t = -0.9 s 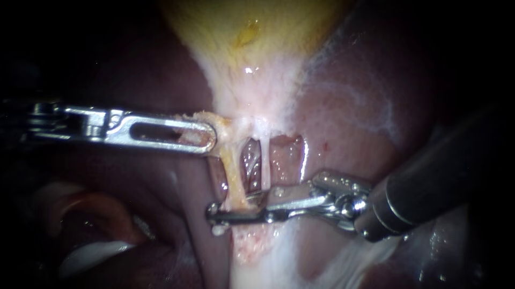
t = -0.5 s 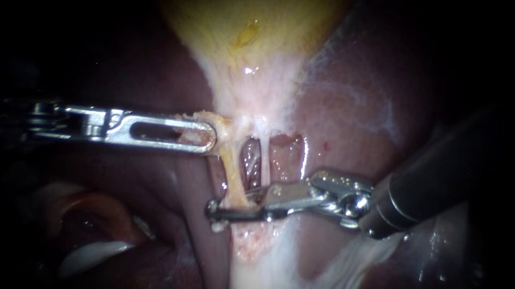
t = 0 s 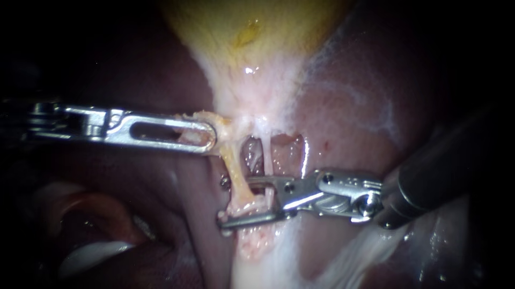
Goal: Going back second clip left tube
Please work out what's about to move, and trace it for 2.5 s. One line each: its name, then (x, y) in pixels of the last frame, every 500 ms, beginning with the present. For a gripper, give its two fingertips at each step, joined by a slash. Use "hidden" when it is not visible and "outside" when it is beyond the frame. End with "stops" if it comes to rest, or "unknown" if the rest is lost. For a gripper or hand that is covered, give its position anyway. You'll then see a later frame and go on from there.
left gripper: (216, 139)/(213, 133) (216, 139)/(213, 133) (216, 139)/(213, 133) (217, 140)/(214, 134) (229, 141)/(226, 135) (240, 140)/(237, 135)
right gripper: (223, 182)/(220, 225) (229, 197)/(228, 245) (265, 168)/(264, 216) (303, 139)/(303, 189) (319, 130)/(321, 182) (319, 132)/(321, 184)

